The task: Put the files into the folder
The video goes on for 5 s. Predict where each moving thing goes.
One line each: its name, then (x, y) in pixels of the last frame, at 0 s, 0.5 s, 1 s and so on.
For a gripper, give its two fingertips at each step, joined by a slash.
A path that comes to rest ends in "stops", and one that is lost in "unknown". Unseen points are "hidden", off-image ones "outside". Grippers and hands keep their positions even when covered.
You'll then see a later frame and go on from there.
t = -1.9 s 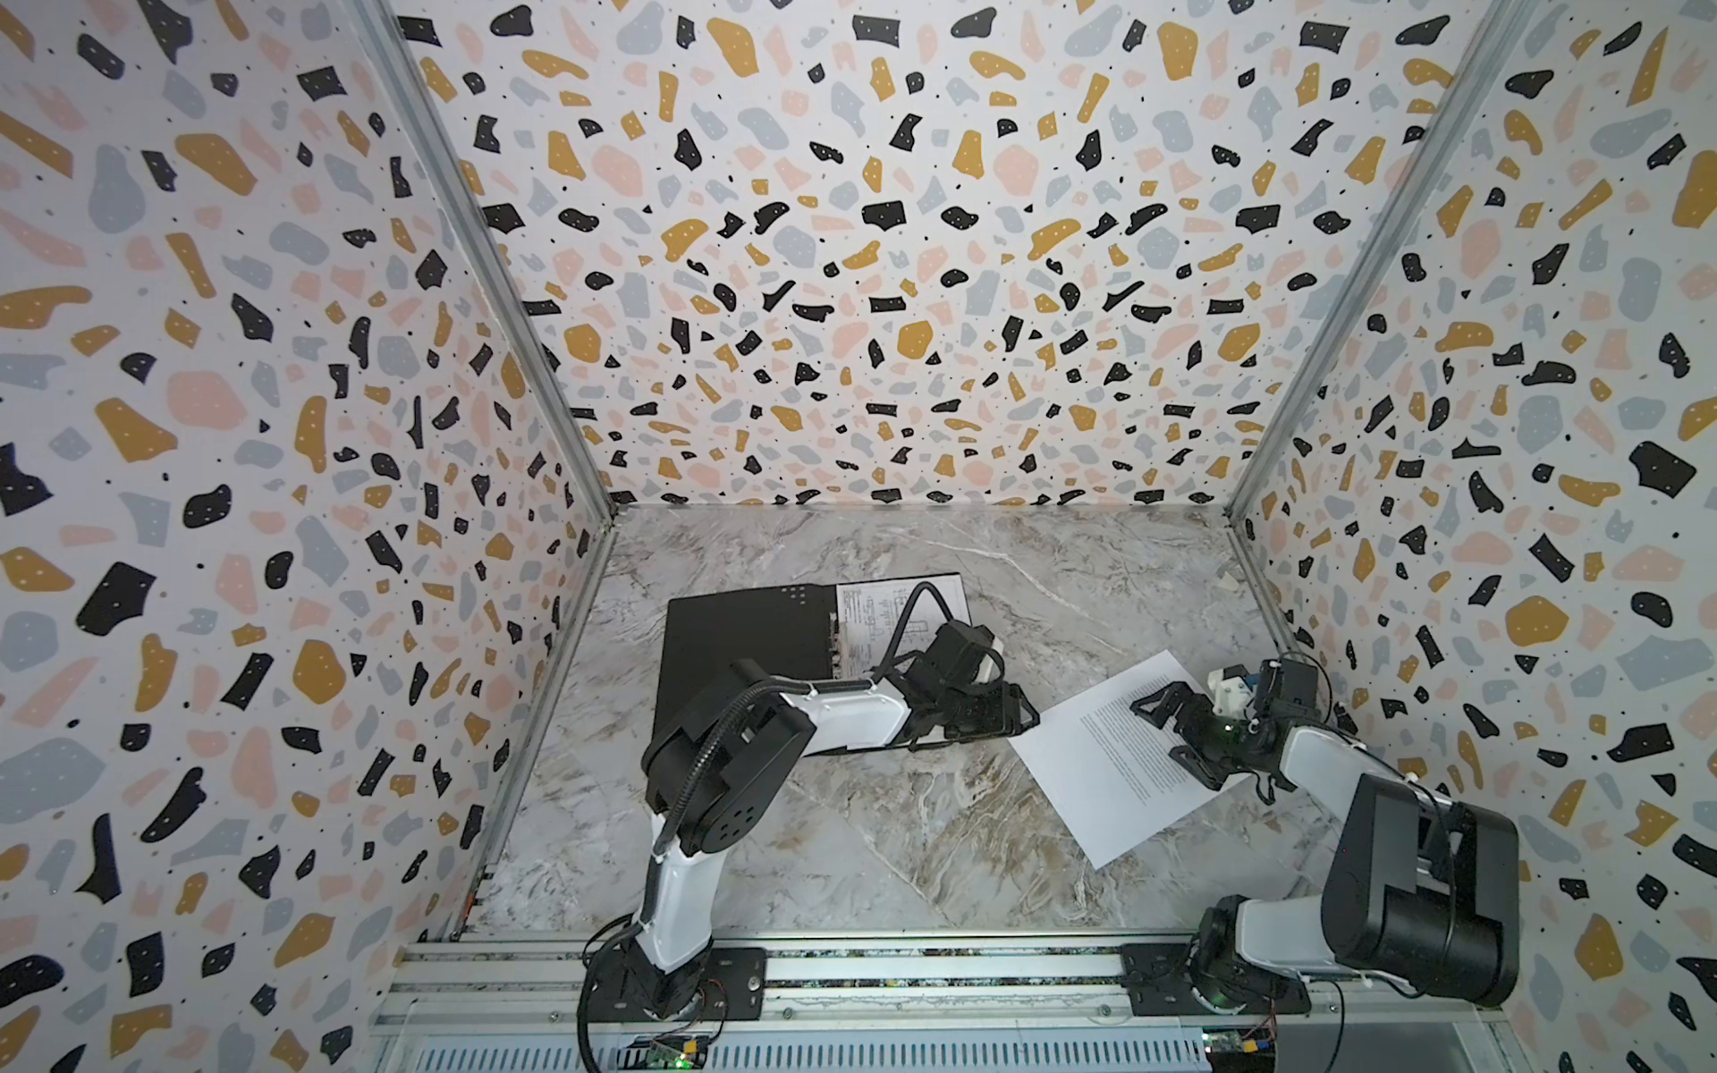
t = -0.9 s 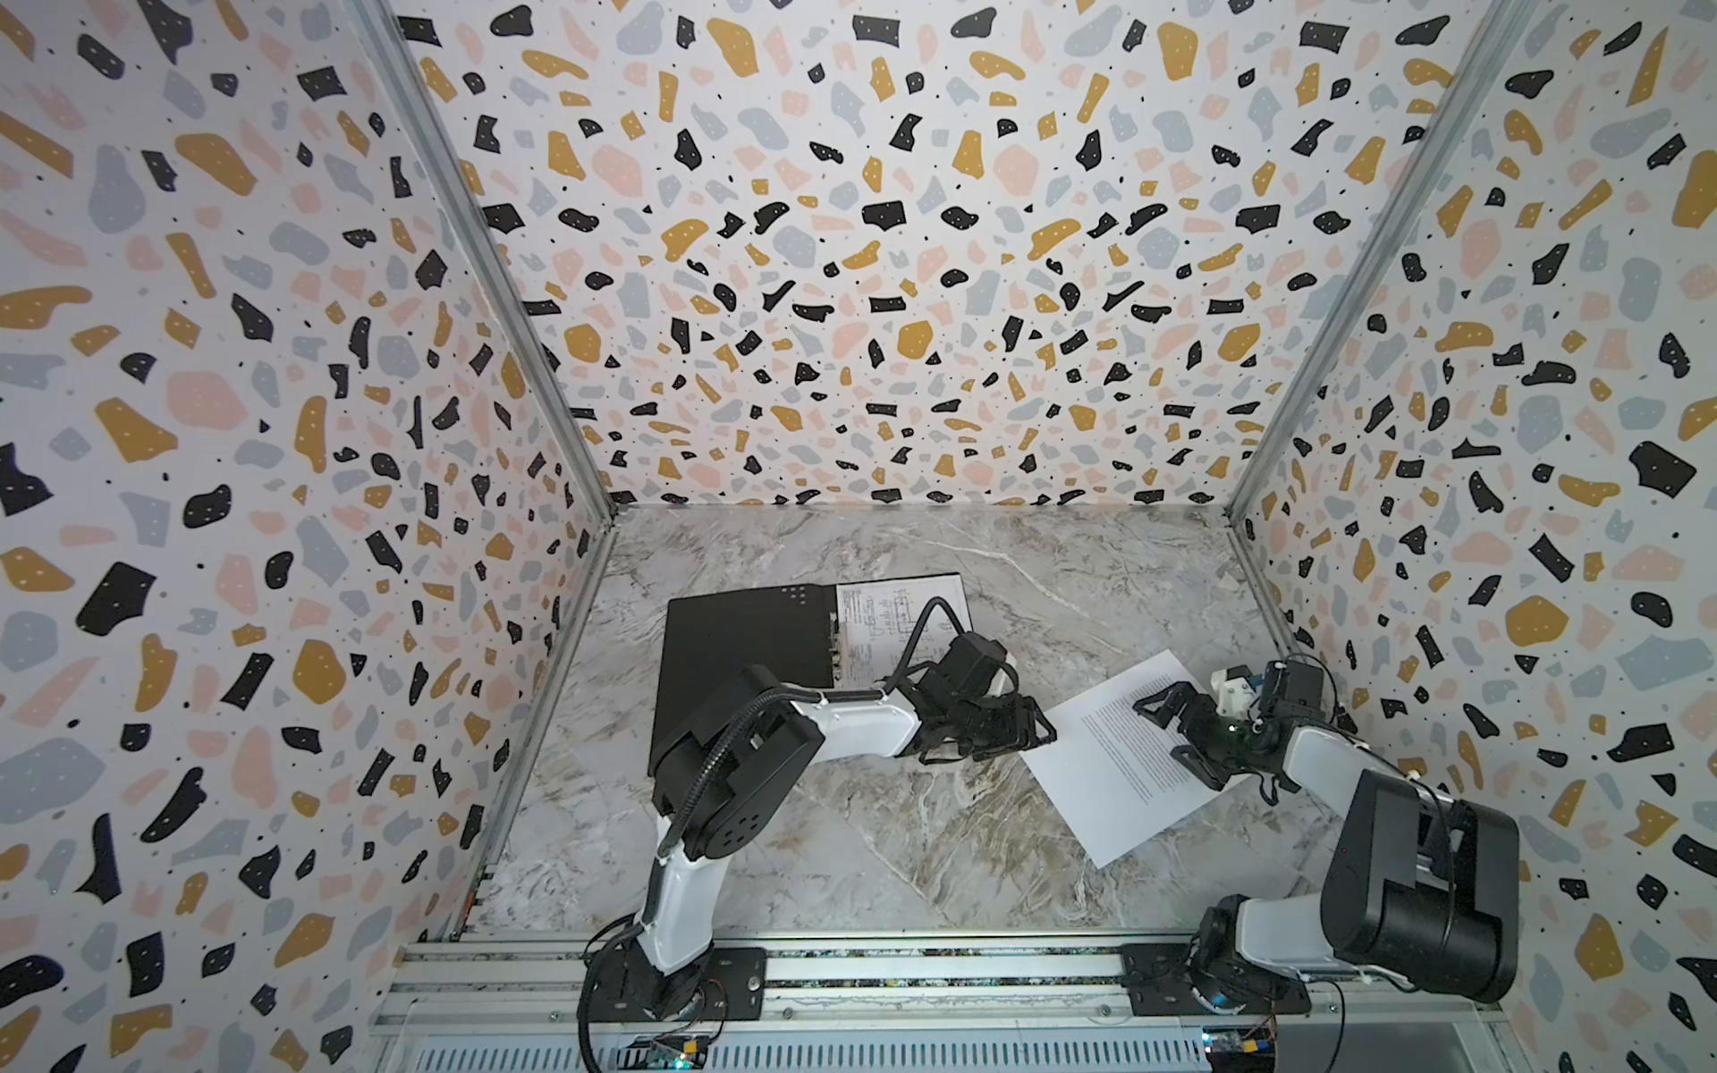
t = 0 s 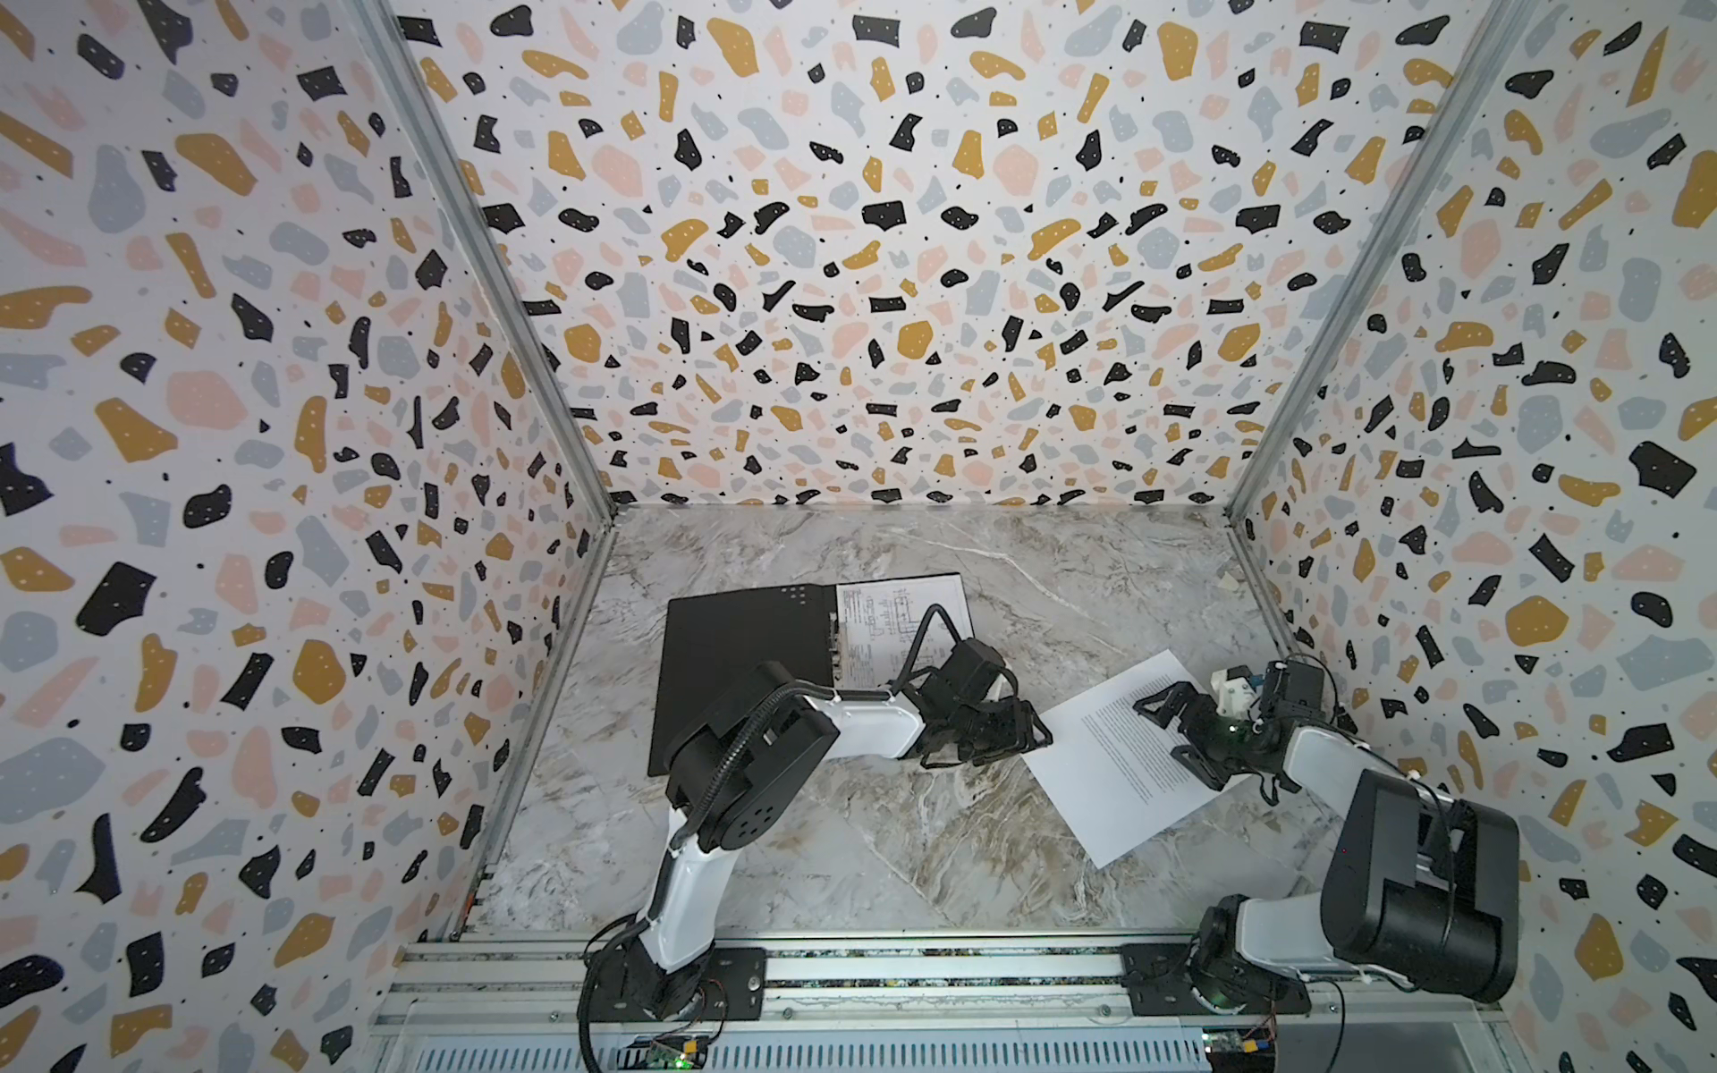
white printed paper sheet: (1124, 754) (1124, 754) (1125, 753) (1129, 747) (1132, 746) (1131, 746) (1128, 746) (1127, 746) (1122, 744) (1046, 688) (938, 657)
robot's left gripper: (1024, 749)/(1054, 739) (1026, 747)/(1055, 737) (1026, 748)/(1055, 738) (1035, 740)/(1063, 730) (1042, 734)/(1061, 728) (1046, 729)/(1057, 727) (1035, 725)/(1047, 725) (1036, 720)/(1045, 720) (1051, 715)/(1051, 715) (980, 644)/(980, 644) (880, 678)/(880, 678)
robot's right gripper: (1142, 704)/(1177, 748) (1142, 704)/(1177, 748) (1142, 705)/(1177, 748) (1141, 707)/(1176, 749) (1138, 708)/(1174, 748) (1133, 707)/(1171, 746) (1132, 707)/(1171, 746) (1131, 707)/(1171, 746) (1131, 707)/(1171, 745) (1137, 672)/(1180, 707) (1066, 687)/(1108, 717)

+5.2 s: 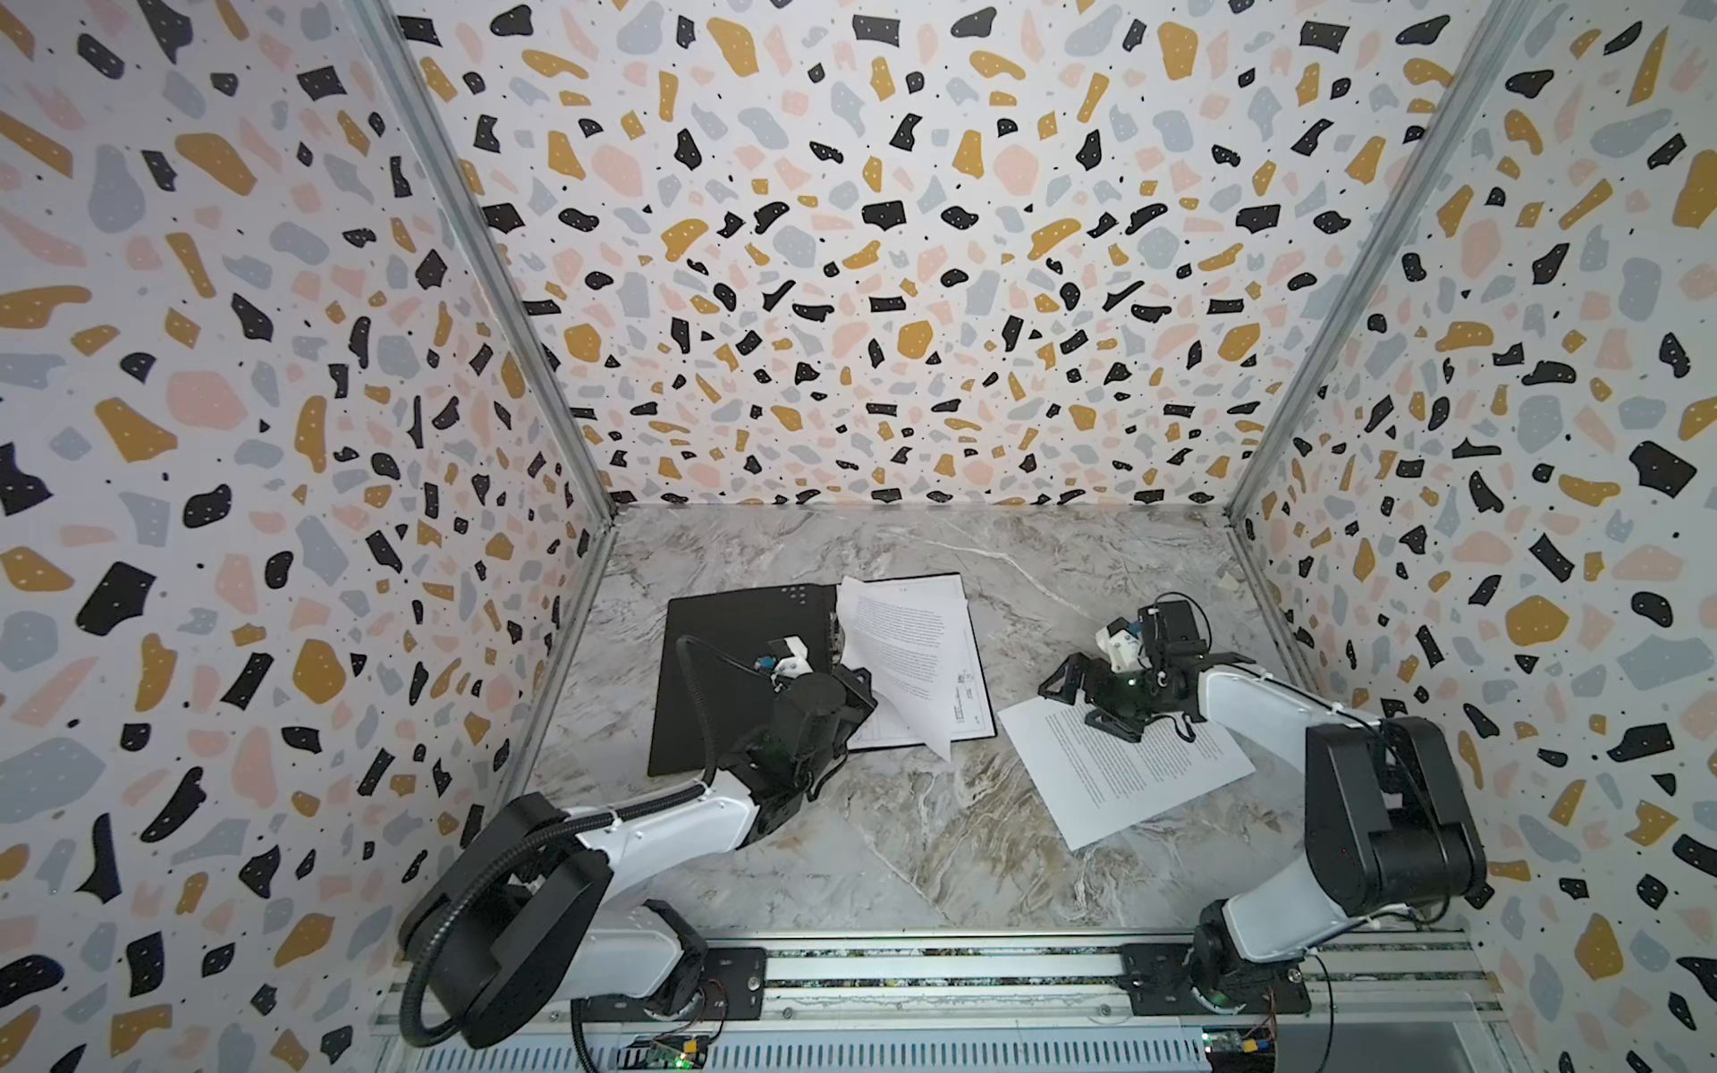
white printed paper sheet: (1121, 743) (1121, 743) (1121, 743) (1121, 743) (1121, 743) (1121, 743) (1121, 743) (1121, 743) (1121, 743) (1105, 716) (1103, 708)
robot's left gripper: (869, 672)/(869, 672) (890, 668)/(890, 668) (903, 686)/(914, 671) (865, 687)/(897, 644) (839, 705)/(876, 668) (848, 710)/(888, 678) (965, 631)/(1014, 621) (1056, 686)/(1108, 694) (1044, 692)/(1095, 705) (1054, 712)/(1104, 723) (1072, 727)/(1114, 716)
robot's right gripper: (1041, 687)/(1082, 716) (999, 623)/(1038, 646) (969, 596)/(1001, 615) (953, 597)/(981, 619) (947, 588)/(974, 613) (941, 573)/(967, 600) (1069, 605)/(1105, 638) (1169, 710)/(1208, 762) (1163, 738)/(1202, 793) (1134, 702)/(1164, 749) (1128, 690)/(1154, 733)

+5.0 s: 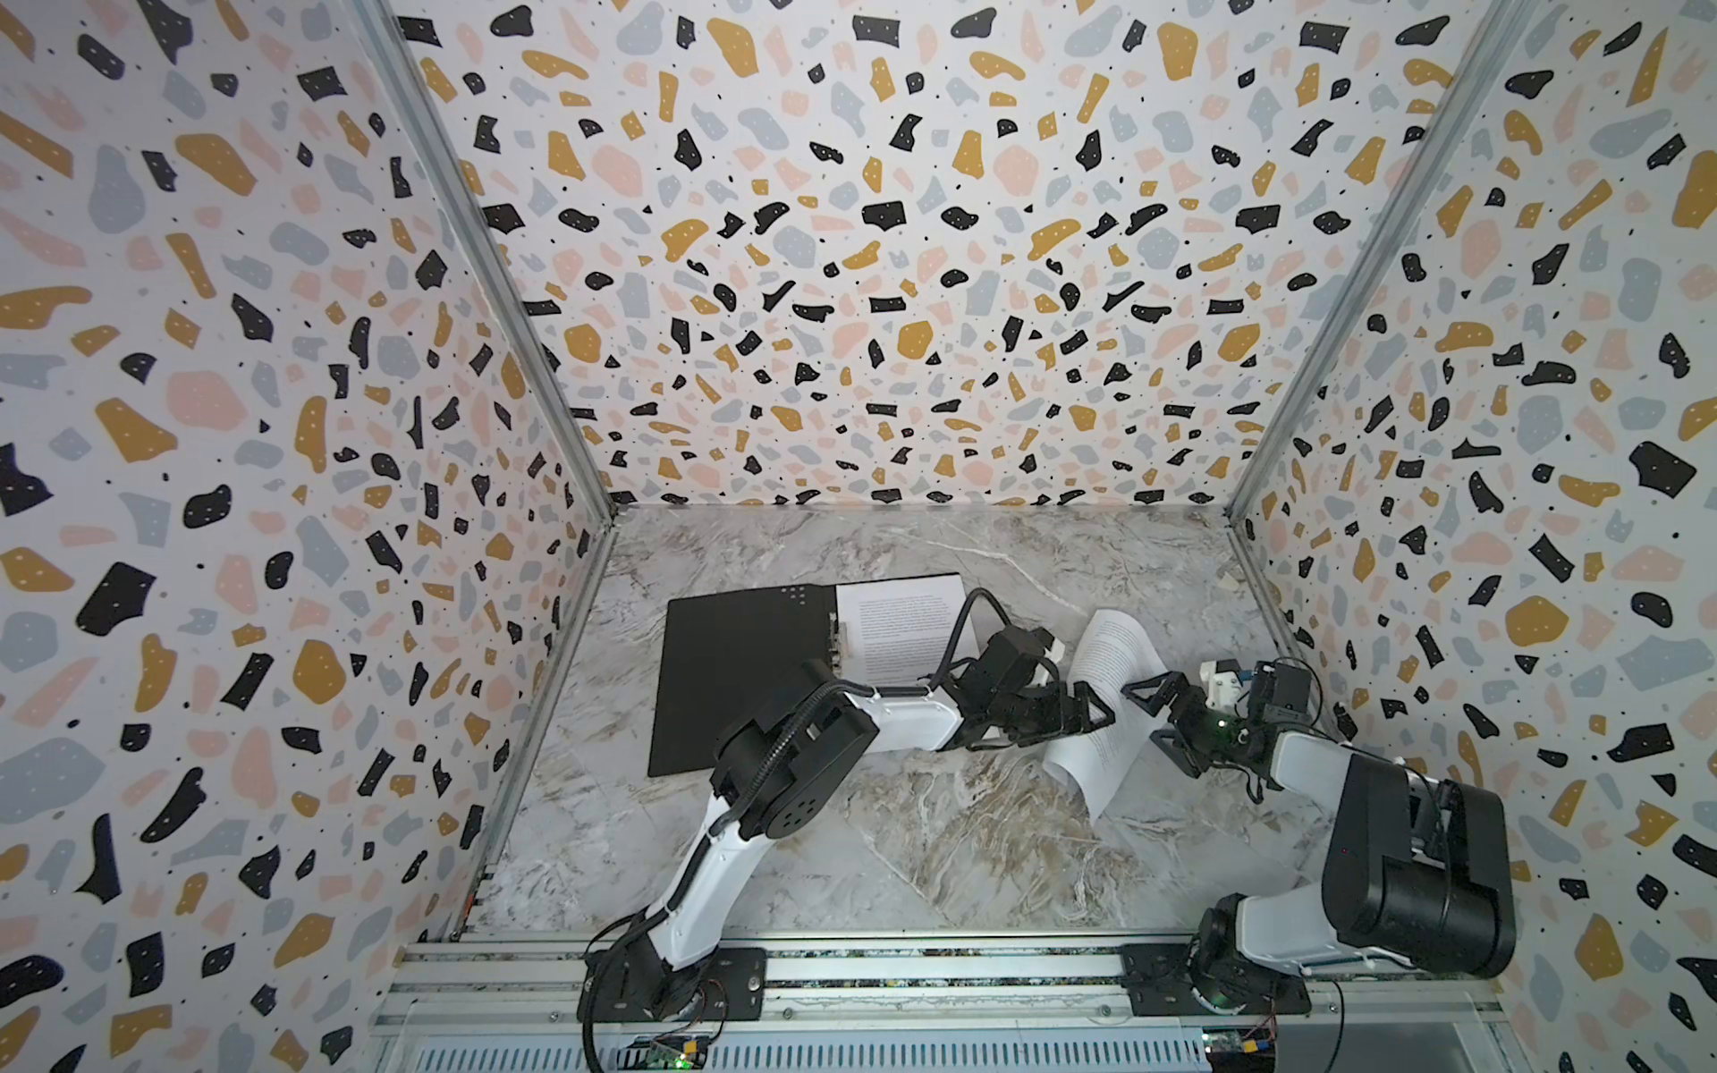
white printed paper sheet: (1103, 708) (1105, 708) (1100, 695) (1103, 724) (1084, 721) (1074, 716) (1076, 708) (1001, 656) (939, 657) stops
robot's left gripper: (1072, 727)/(1114, 717) (1084, 705)/(1119, 687) (1087, 681)/(1119, 661) (1087, 679)/(1111, 662) (1049, 712)/(1081, 699) (1032, 714)/(1058, 707) (1047, 695)/(1047, 695) (982, 639)/(982, 639) (924, 650)/(924, 650) (911, 648)/(911, 648) (901, 657)/(910, 652)
robot's right gripper: (1128, 690)/(1154, 733) (1130, 689)/(1153, 732) (1130, 692)/(1153, 733) (1128, 693)/(1152, 733) (1128, 692)/(1153, 730) (1128, 692)/(1154, 730) (1124, 689)/(1151, 727) (1086, 679)/(1120, 713) (1053, 668)/(1089, 700) (1004, 635)/(1040, 660) (973, 622)/(1005, 642)

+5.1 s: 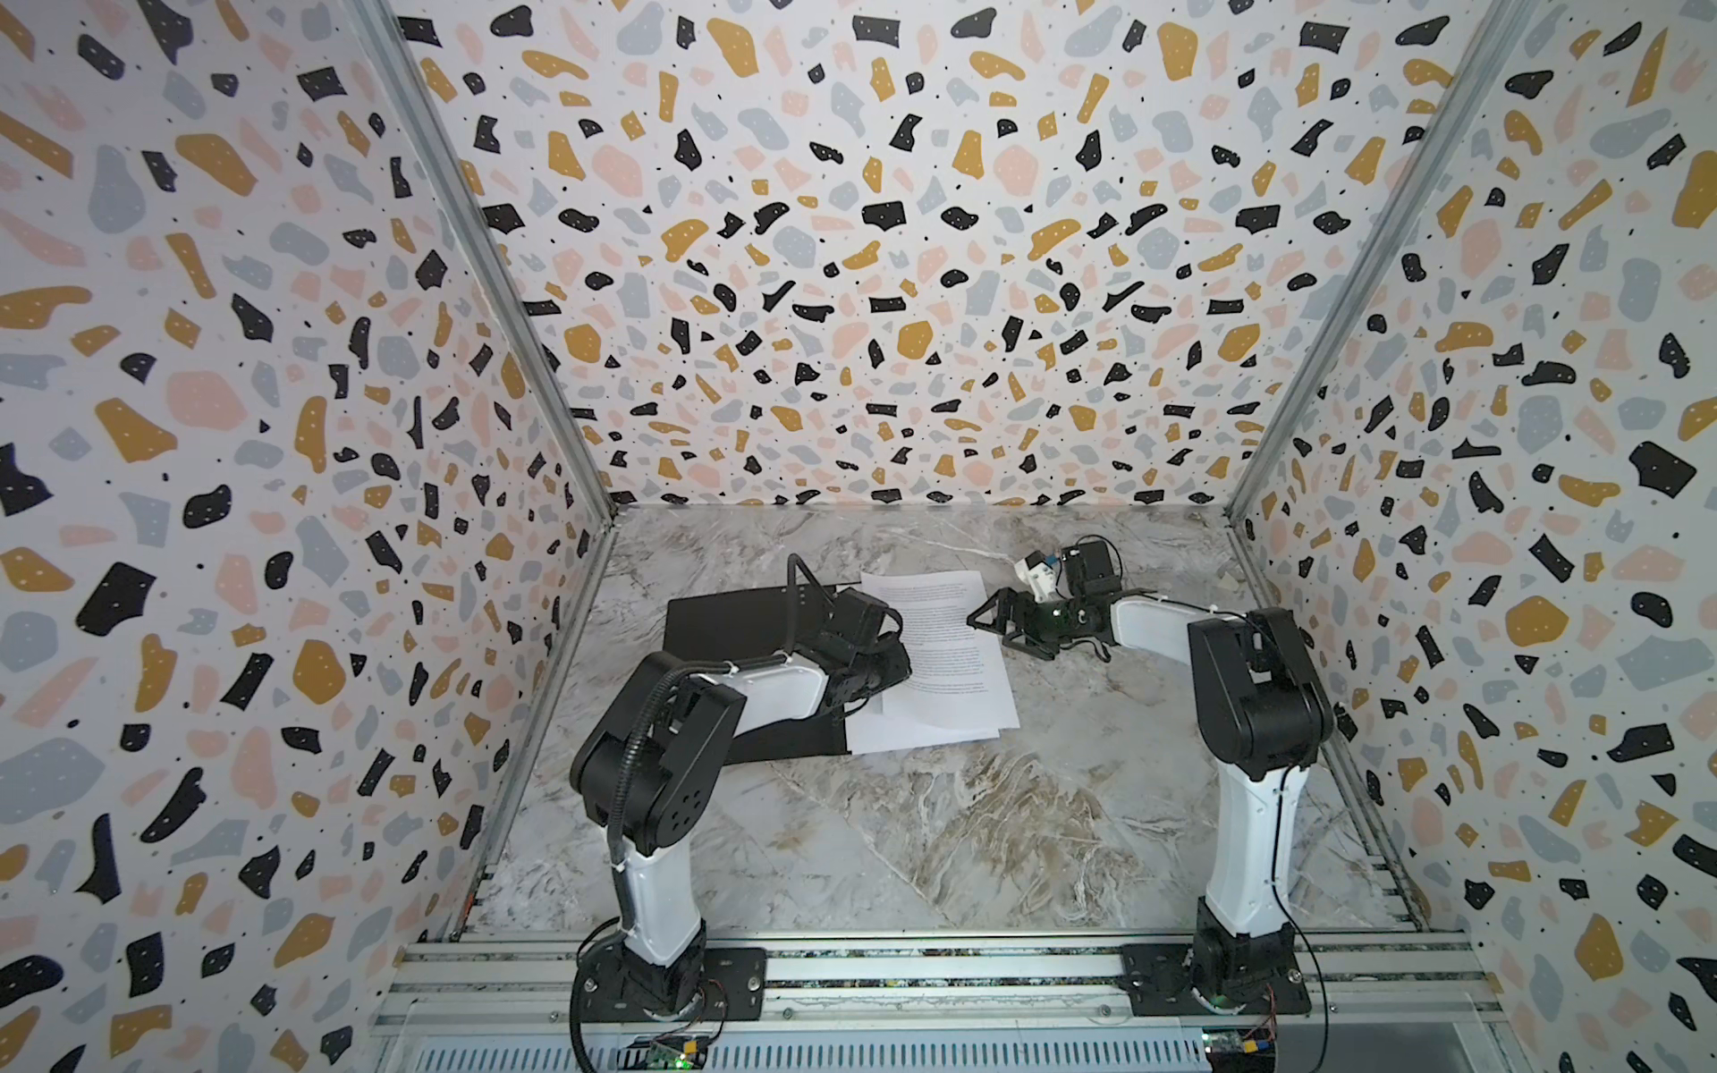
robot's left gripper: (897, 665)/(910, 658) (889, 674)/(913, 662) (888, 673)/(905, 665) (869, 677)/(902, 662) (832, 662)/(872, 645) (787, 650)/(827, 633) (793, 610)/(827, 595) (827, 606)/(855, 590) stops
robot's right gripper: (970, 621)/(1002, 642) (967, 620)/(997, 640) (958, 624)/(989, 643) (957, 624)/(987, 644) (950, 627)/(981, 645) (944, 629)/(976, 647) (942, 629)/(978, 648) (946, 627)/(983, 646) (946, 628)/(983, 647) (945, 630)/(982, 648) (935, 636)/(973, 653)

